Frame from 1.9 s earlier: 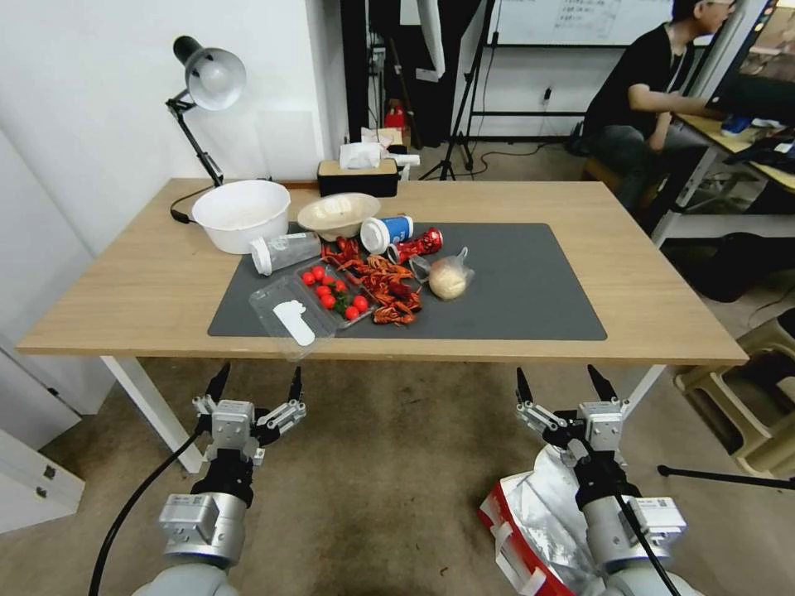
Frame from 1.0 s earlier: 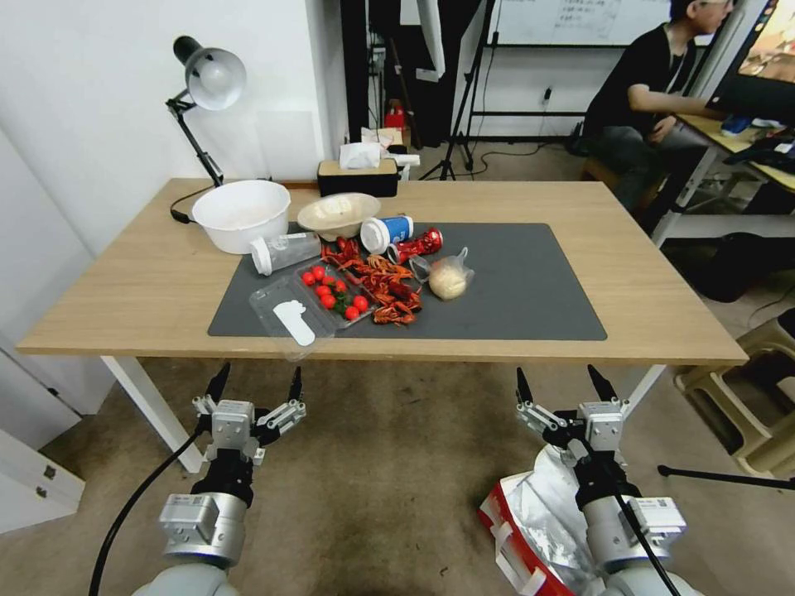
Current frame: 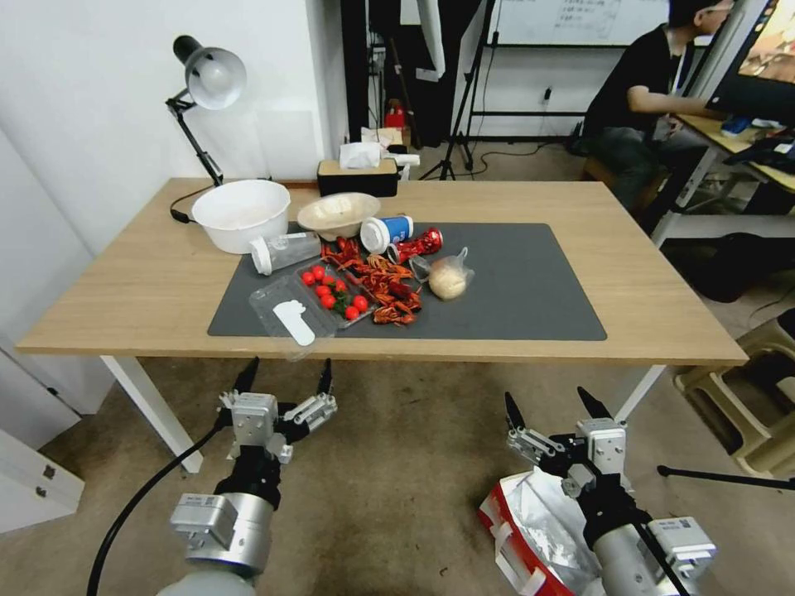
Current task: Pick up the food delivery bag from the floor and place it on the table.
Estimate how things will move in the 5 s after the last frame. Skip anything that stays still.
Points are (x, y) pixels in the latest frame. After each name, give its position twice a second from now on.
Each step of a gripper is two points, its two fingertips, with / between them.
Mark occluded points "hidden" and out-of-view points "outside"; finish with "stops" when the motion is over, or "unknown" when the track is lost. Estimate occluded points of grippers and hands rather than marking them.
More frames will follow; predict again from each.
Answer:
red and white delivery bag: (555, 531) (555, 531) (555, 531) (555, 531) (559, 529) (563, 526) (565, 523) (569, 520) (573, 518) (577, 515) (581, 513)
robot's left gripper: (247, 363)/(315, 360) (258, 370)/(326, 362) (249, 373)/(317, 363) (247, 375)/(313, 364) (245, 375)/(312, 364) (245, 376)/(311, 365) (244, 379)/(310, 367) stops

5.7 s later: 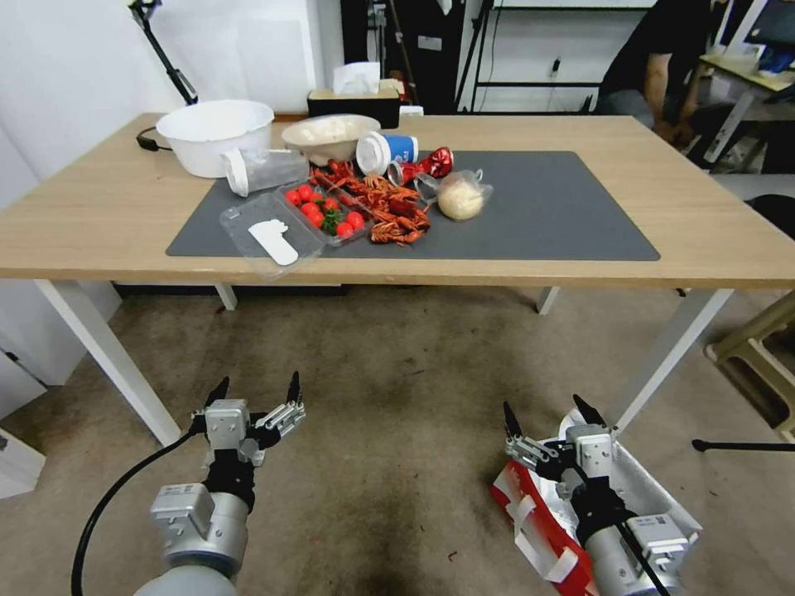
red and white delivery bag: (586, 509) (591, 506) (596, 502) (601, 499) (606, 496) (611, 493) (616, 490) (620, 487) (625, 483) stops
robot's right gripper: (575, 397)/(507, 405) (574, 398)/(507, 406) (574, 398)/(507, 406) (575, 399)/(508, 407) (574, 403)/(508, 410) (575, 403)/(509, 411) (575, 404)/(508, 412) (574, 404)/(508, 413) (573, 405)/(507, 414) (574, 403)/(508, 413) (627, 357)/(566, 373)

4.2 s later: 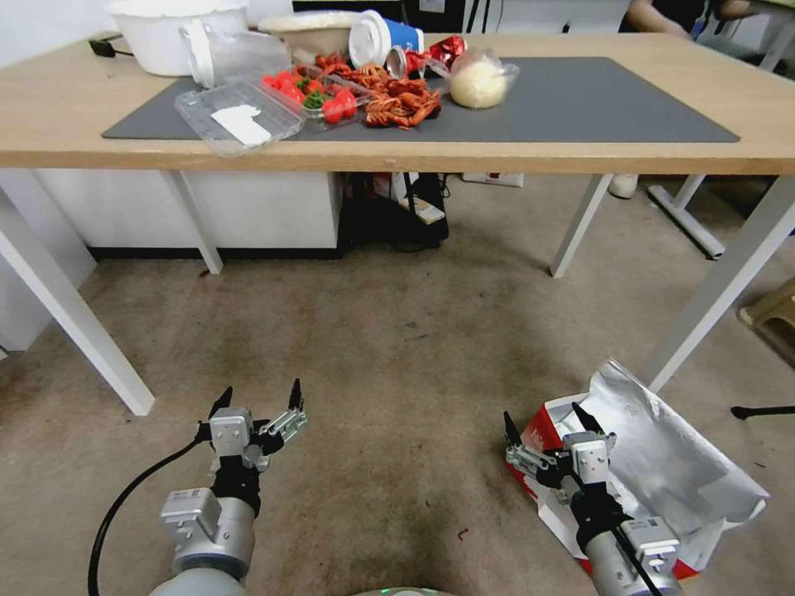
red and white delivery bag: (627, 482) (628, 483) (628, 484) (629, 484) (629, 484) (629, 484) (626, 482) (623, 479) (601, 491) (552, 490) (535, 496)
robot's left gripper: (235, 388)/(300, 380) (234, 386)/(299, 379) (232, 386)/(297, 379) (231, 391)/(296, 384) (231, 394)/(296, 385) (228, 394)/(292, 385) (228, 393)/(292, 384) (224, 390)/(289, 381) (216, 385)/(281, 375) (209, 383)/(274, 371) (207, 383)/(273, 371)
robot's right gripper: (573, 405)/(507, 414) (583, 386)/(517, 399) (643, 335)/(585, 353) (646, 332)/(602, 360) (641, 354)/(605, 387) (633, 372)/(604, 399) (620, 384)/(611, 393) (601, 385)/(601, 385) (565, 390)/(565, 390) (540, 386)/(540, 386) (540, 402)/(540, 403)

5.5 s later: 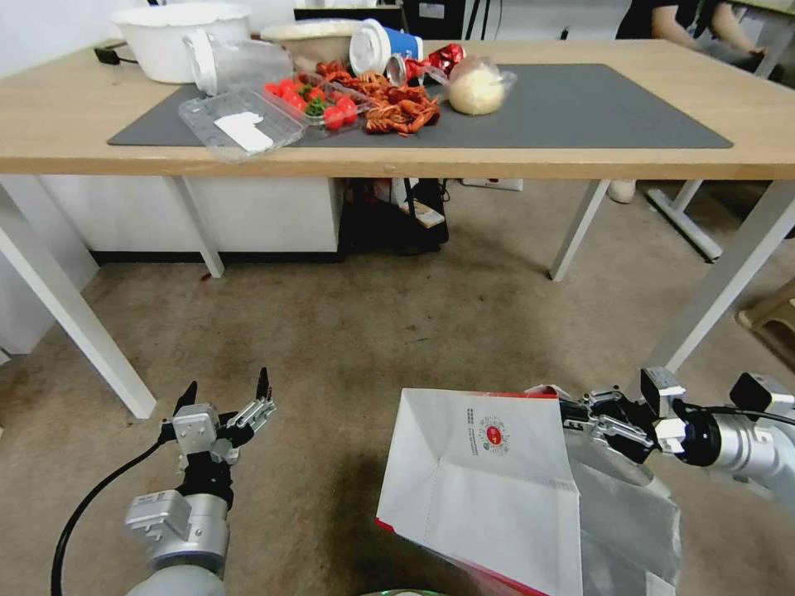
red and white delivery bag: (528, 504) (526, 509) (525, 514) (523, 518) (523, 520) (522, 519) (520, 519) stops
robot's right gripper: (538, 410)/(538, 410) (535, 414)/(535, 414) (534, 417)/(535, 417) (535, 420)/(535, 421) (534, 422)/(534, 423) (533, 421)/(533, 422) (530, 422)/(530, 422) (530, 421)/(530, 421) (530, 421)/(530, 421) (529, 423)/(529, 423) (529, 427)/(529, 427)

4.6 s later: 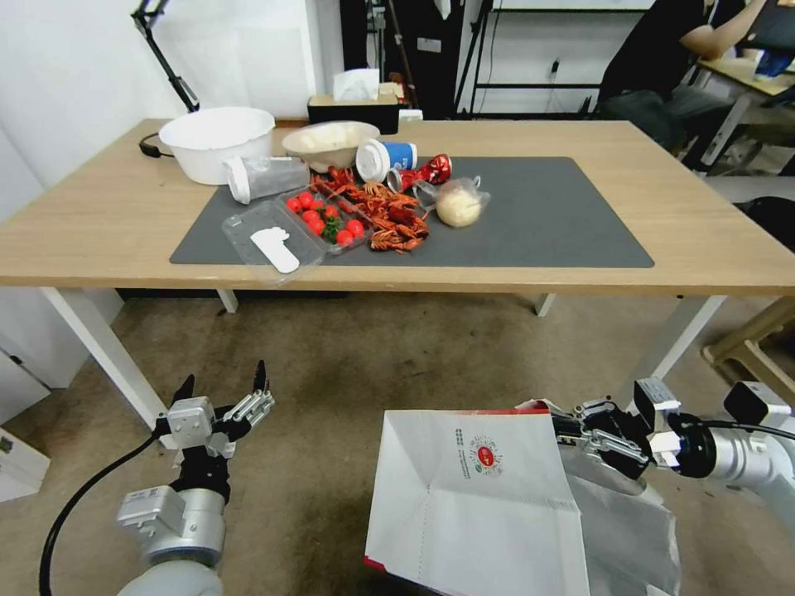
red and white delivery bag: (519, 523) (519, 525) (519, 526) (519, 526) (519, 526) (519, 525) (519, 525) (518, 528) (517, 526) (525, 495) (547, 418)

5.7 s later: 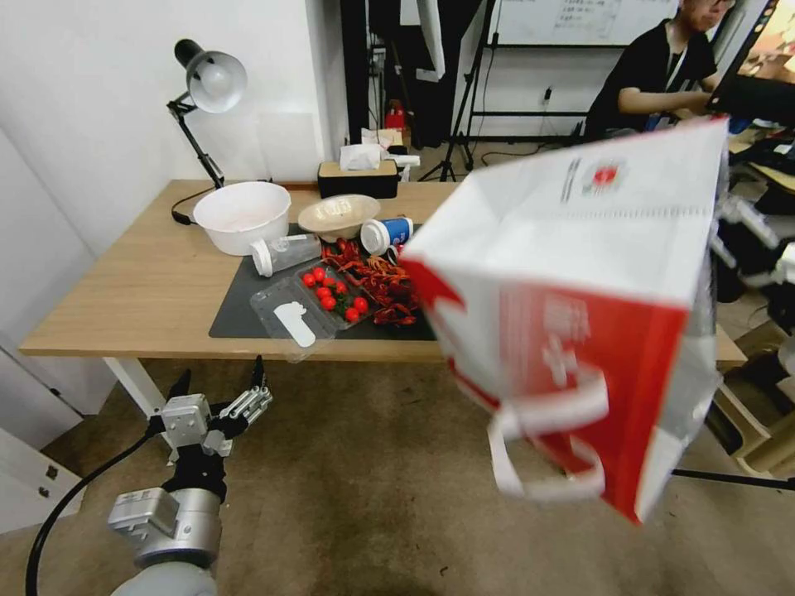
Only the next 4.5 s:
red and white delivery bag: (578, 310) (606, 248) (606, 232) (606, 230) (595, 222) (586, 222) stops
robot's right gripper: (647, 218)/(647, 218) (702, 148)/(702, 148) (703, 160)/(703, 160) (705, 161)/(703, 159) (711, 165)/(691, 148) (698, 191)/(661, 168) (680, 202)/(641, 183) (668, 231)/(605, 234) (632, 318)/(563, 325) (596, 381)/(525, 385)

